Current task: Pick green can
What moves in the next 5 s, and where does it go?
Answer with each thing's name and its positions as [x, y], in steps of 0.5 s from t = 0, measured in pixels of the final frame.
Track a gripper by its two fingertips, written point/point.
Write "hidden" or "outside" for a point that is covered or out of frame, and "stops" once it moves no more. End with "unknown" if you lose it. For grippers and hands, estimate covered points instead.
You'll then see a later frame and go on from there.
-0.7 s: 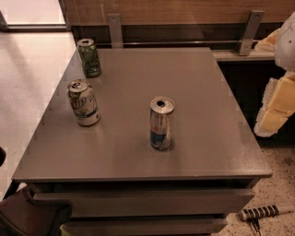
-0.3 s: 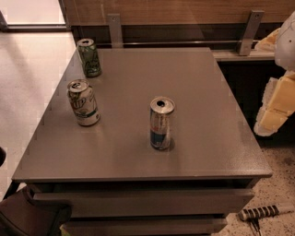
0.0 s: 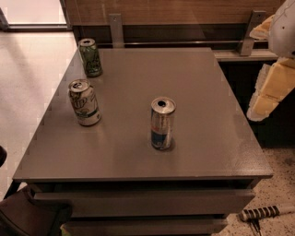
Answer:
robot gripper: [251, 117]/[251, 35] [215, 83]/[227, 9] [189, 70]/[208, 2] [168, 67]/[193, 4] [147, 64]/[178, 7] [140, 68]/[171, 15] [133, 71]/[165, 23] [124, 74]/[157, 31] [114, 78]/[146, 38] [103, 79]/[135, 43] [93, 75]/[126, 43]

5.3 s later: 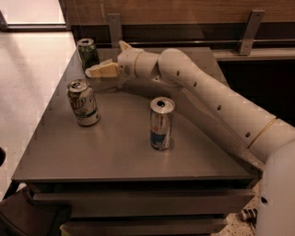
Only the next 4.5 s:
green soda can: [89, 58] [89, 58] [89, 58] [89, 58] [89, 58] [89, 58] [87, 59] [85, 58] [84, 57] [83, 49]
robot gripper: [87, 73]/[120, 42] [84, 72]/[117, 43] [81, 71]/[113, 43] [79, 71]/[110, 43] [78, 67]/[102, 46] [78, 63]/[93, 49] [78, 63]/[90, 50] [77, 62]/[89, 50] [76, 60]/[88, 48] [74, 53]/[87, 41]

